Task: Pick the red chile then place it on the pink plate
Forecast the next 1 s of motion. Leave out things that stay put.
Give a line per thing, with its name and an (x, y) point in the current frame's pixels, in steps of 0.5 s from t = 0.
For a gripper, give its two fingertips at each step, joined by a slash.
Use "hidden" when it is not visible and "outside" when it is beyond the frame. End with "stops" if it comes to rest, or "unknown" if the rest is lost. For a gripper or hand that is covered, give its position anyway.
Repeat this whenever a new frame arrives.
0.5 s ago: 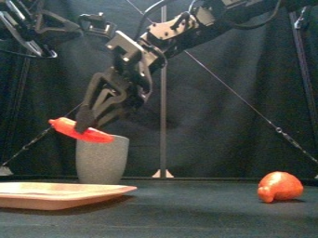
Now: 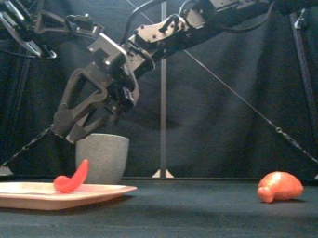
red chile: (72, 180) (55, 185) (55, 185)
right gripper: (58, 135)/(71, 141) (111, 50)/(114, 67) (197, 12)/(194, 30)

